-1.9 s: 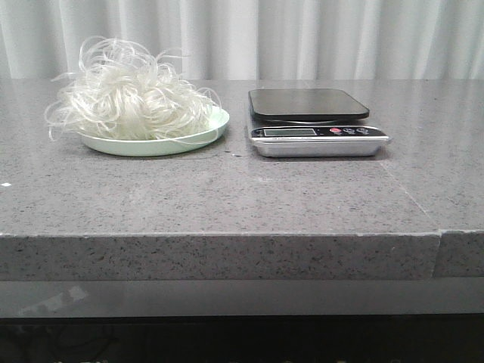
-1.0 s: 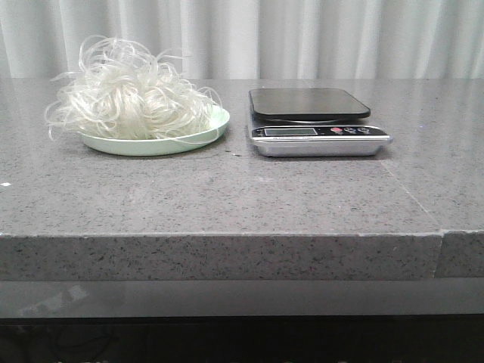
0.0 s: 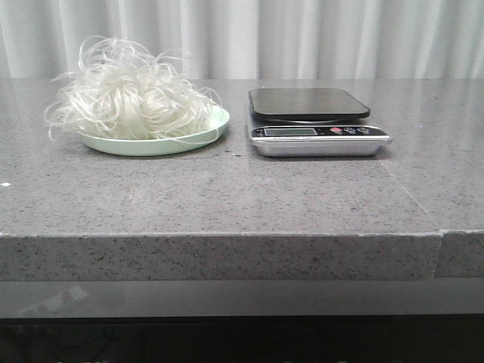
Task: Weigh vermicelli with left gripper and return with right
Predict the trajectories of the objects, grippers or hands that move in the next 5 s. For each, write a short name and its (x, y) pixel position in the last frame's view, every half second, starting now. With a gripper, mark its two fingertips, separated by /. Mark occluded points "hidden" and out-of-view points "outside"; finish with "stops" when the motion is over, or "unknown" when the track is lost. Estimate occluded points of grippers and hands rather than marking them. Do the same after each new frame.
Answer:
white vermicelli bundle: (133, 97) (133, 97) (133, 97) (133, 97) (133, 97) (135, 103) (138, 106) (146, 81) (198, 46) (282, 33) (310, 59)
left gripper: outside outside outside outside (56, 44)/(115, 53) (83, 73)/(140, 87) (111, 91)/(144, 104) (121, 38)/(150, 50) (127, 8)/(154, 20) outside outside

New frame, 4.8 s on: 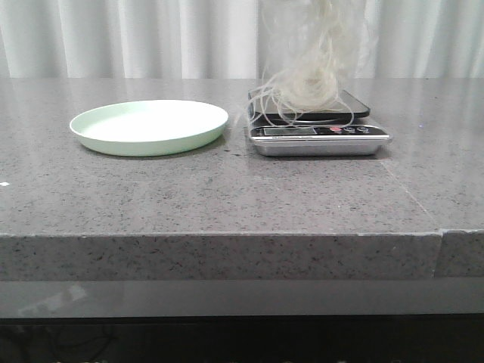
white vermicelli bundle: (311, 50) (310, 70) (306, 68) (302, 67) (300, 67) (300, 67) (300, 67) (300, 67) (300, 69) (300, 73) (299, 64)
right gripper: outside outside outside outside outside outside outside outside (250, 51)/(301, 41) (259, 67)/(293, 51) (263, 43)/(293, 28)

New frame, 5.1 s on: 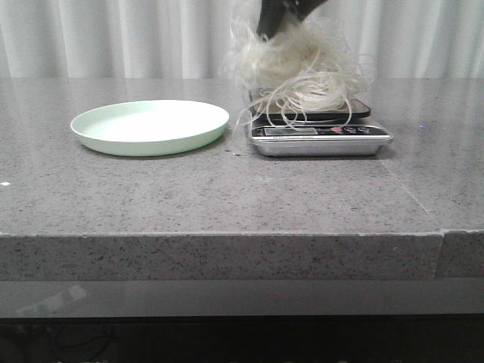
white vermicelli bundle: (299, 62) (248, 19) (215, 44) (182, 69) (150, 93) (144, 96) (140, 98) stops
right gripper: (264, 39)/(293, 23) outside outside outside (142, 62)/(178, 55) outside outside outside outside outside outside

